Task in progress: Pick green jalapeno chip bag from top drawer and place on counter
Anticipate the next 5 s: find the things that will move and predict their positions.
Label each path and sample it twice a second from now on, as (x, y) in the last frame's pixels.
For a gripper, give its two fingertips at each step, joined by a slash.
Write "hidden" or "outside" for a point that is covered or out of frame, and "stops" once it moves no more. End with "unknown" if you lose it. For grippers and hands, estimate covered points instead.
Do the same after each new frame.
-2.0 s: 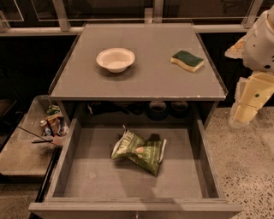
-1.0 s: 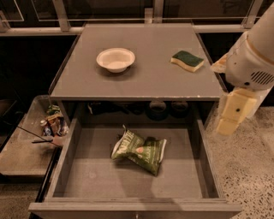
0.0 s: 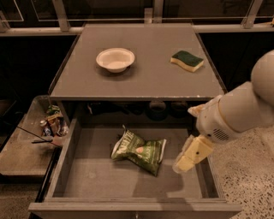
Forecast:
robot gripper: (177, 170)/(188, 110) (163, 171)/(180, 115) (158, 172)/(176, 117) (152, 172)/(169, 121) (146, 173)/(164, 124) (141, 174)/(158, 127) (136, 177)/(152, 130) (134, 181)/(151, 135) (133, 181)/(150, 138) (133, 178)/(148, 140) (134, 173)/(147, 141)

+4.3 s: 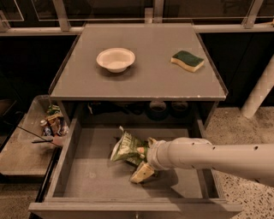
green jalapeno chip bag: (137, 151) (137, 152) (137, 152) (138, 151) (142, 145) (149, 135) (166, 108) (179, 87) (173, 83) (165, 70) (160, 57)
robot gripper: (132, 180)/(149, 139) (134, 174)/(147, 141) (135, 169)/(145, 143) (138, 163)/(145, 141) (142, 158)/(148, 135) (149, 149)/(154, 124) (164, 124)/(173, 99) (176, 104)/(188, 80) (171, 99)/(182, 75) (164, 84)/(173, 62) (159, 71)/(168, 50)

